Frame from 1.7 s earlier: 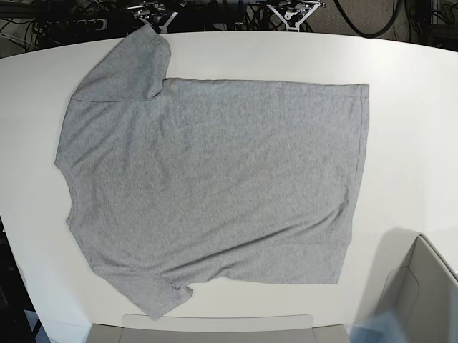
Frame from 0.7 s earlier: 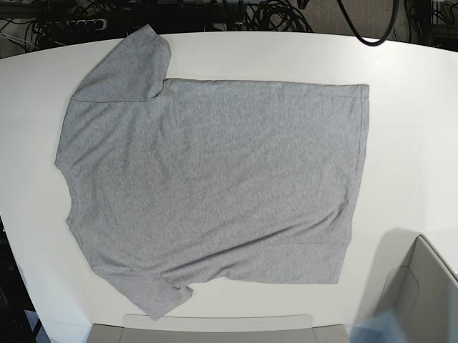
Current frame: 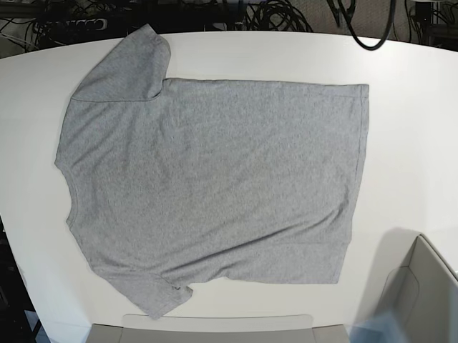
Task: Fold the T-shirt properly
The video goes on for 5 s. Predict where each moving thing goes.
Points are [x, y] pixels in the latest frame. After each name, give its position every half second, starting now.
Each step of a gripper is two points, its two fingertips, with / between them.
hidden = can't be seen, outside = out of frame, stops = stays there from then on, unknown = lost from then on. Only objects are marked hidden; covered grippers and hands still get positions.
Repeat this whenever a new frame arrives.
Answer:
grey T-shirt: [205, 177] [205, 177] [205, 177] [205, 177] [205, 177] [205, 177] [205, 177] [205, 177] [207, 175] [210, 170] [213, 165]
robot's left gripper: [349, 14]/[343, 14] [346, 11]/[340, 11] [345, 12]/[339, 12] [347, 14]/[341, 14] [370, 37]/[360, 38] [376, 59]/[362, 63] [380, 80]/[370, 86] [370, 87]/[360, 91] [347, 87]/[341, 88] [346, 81]/[345, 81] [355, 67]/[354, 67]
robot's right gripper: [139, 0]/[133, 1] [112, 24]/[99, 22] [92, 46]/[81, 41] [117, 65]/[108, 60] [106, 58]/[98, 52] [108, 64]/[100, 58] [108, 64]/[100, 58] [108, 64]/[100, 58] [109, 63]/[103, 59] [107, 55]/[107, 55] [76, 68]/[75, 68]

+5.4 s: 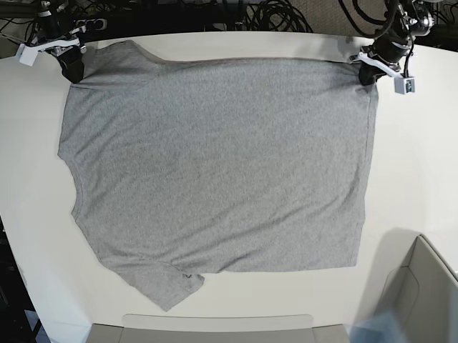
grey T-shirt: [213, 165] [213, 175] [214, 191] [215, 201] [215, 204] stops
robot's left gripper: [362, 76]/[361, 76] [368, 98]/[367, 98] [371, 126]/[370, 126] [376, 141]/[374, 142] [369, 167]/[368, 167] [361, 171]/[360, 172] [357, 186]/[356, 187] [356, 186]/[349, 189] [365, 179]/[355, 182] [362, 162]/[352, 164] [362, 155]/[351, 157]
robot's right gripper: [74, 82]/[74, 81] [71, 115]/[70, 115] [76, 153]/[75, 152] [77, 171]/[77, 171] [80, 185]/[79, 185] [85, 195]/[85, 195] [89, 207]/[89, 207] [93, 215]/[85, 214] [71, 208]/[55, 203] [59, 156]/[47, 151] [72, 157]/[61, 153]

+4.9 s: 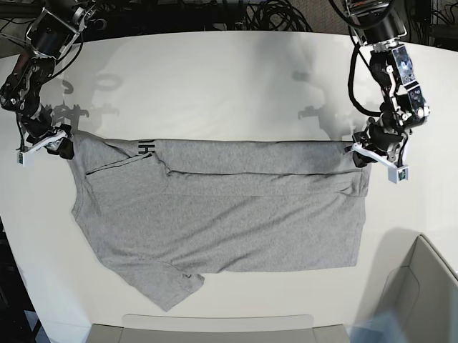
grey T-shirt: [215, 208] [215, 208] [215, 208] [215, 207] [215, 200] [217, 179] [221, 156] [225, 146] stops
robot's left gripper: [362, 158]/[352, 160] [371, 156]/[360, 160] [362, 152]/[353, 157] [349, 156]/[346, 157] [353, 140]/[352, 141] [366, 105]/[365, 105] [369, 78]/[367, 78] [377, 74]/[376, 74] [379, 72]/[377, 72] [387, 68]/[379, 69] [394, 68]/[382, 68]
robot's right gripper: [70, 156]/[59, 152] [85, 154]/[74, 151] [84, 154]/[73, 151] [88, 153]/[82, 152] [77, 139]/[75, 138] [78, 118]/[77, 118] [78, 94]/[77, 94] [77, 106]/[75, 106] [80, 94]/[78, 94] [79, 94]/[71, 94] [72, 107]/[59, 107]

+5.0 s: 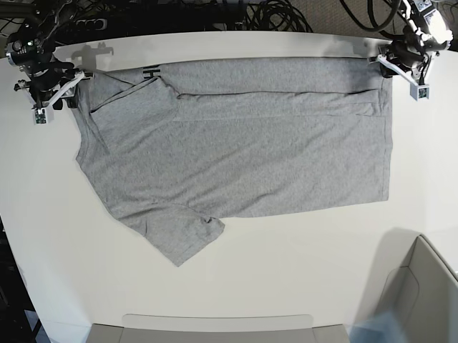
robot's left gripper: [394, 68]/[382, 68] [414, 94]/[401, 95] [390, 131]/[377, 130] [390, 130]/[377, 130] [390, 129]/[376, 128] [388, 126]/[375, 126] [388, 126]/[375, 126] [388, 134]/[375, 134] [389, 208]/[376, 208] [385, 189]/[371, 191] [369, 193]/[355, 194]
robot's right gripper: [72, 107]/[59, 107] [65, 156]/[51, 157] [110, 217]/[98, 218] [117, 192]/[105, 192] [112, 157]/[100, 158] [125, 232]/[112, 233] [136, 225]/[122, 225] [168, 218]/[155, 218] [164, 217]/[152, 218] stops

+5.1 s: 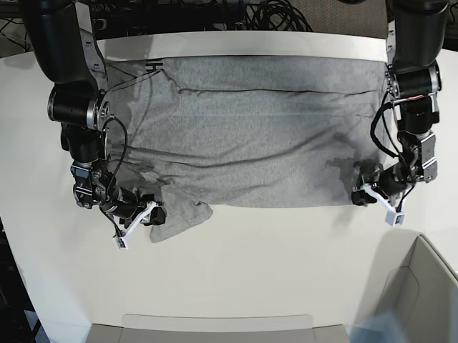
grey T-shirt: [228, 134] [227, 134] [226, 138] [226, 137] [226, 135] [227, 130] [228, 125] [228, 120] [229, 116] [229, 111] [229, 106]
robot's left gripper: [358, 194]/[348, 194] [348, 192]/[347, 192] [366, 194]/[365, 194] [377, 191]/[375, 191] [376, 187]/[375, 186] [375, 185]/[374, 185] [377, 178]/[376, 178] [375, 160]/[374, 160] [378, 161]/[377, 160] [377, 140]/[376, 140] [383, 132]/[382, 131]
robot's right gripper: [161, 217]/[153, 217] [154, 225]/[153, 225] [153, 239]/[152, 239] [141, 234]/[140, 234] [140, 239]/[138, 239] [135, 221]/[134, 221] [121, 214]/[120, 214] [123, 201]/[122, 202] [119, 191]/[117, 191] [119, 174]/[117, 175] [103, 161]/[102, 162]

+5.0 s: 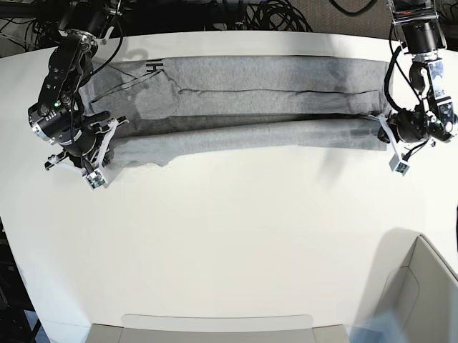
robot's left gripper: [383, 132]/[382, 131] [387, 118]/[386, 117] [384, 102]/[383, 101] [386, 100]/[376, 94] [404, 104]/[389, 98] [398, 94]/[383, 90] [386, 91]/[372, 89] [367, 90]/[364, 89] [370, 96]/[369, 96] [377, 104]/[371, 102] [372, 110]/[371, 109]
robot's right gripper: [103, 161]/[102, 162] [104, 142]/[103, 143] [106, 125]/[105, 126] [105, 119]/[99, 122] [107, 119]/[98, 123] [106, 118]/[98, 122] [106, 117]/[98, 121] [106, 118]/[98, 122] [106, 119]/[98, 123] [106, 119]/[98, 123] [108, 115]/[99, 119]

